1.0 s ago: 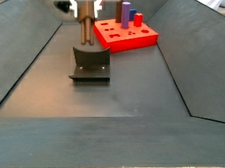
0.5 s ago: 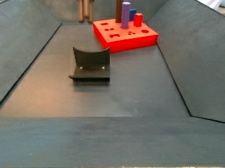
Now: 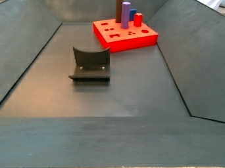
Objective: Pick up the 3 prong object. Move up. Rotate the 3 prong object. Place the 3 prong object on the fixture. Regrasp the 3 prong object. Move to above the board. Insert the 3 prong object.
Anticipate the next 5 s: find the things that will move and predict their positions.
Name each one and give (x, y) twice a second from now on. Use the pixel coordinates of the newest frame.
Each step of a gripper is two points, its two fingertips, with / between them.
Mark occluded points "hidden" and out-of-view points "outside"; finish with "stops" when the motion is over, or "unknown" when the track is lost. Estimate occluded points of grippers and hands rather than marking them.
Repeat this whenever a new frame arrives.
brown three-prong object: hidden hidden hidden hidden hidden hidden hidden (133, 12) (133, 17) (133, 20) (131, 20)
gripper: outside outside outside outside outside outside outside (129, 6)/(138, 8) (129, 14)/(136, 16) (129, 15)/(136, 17) (127, 15)/(134, 17)

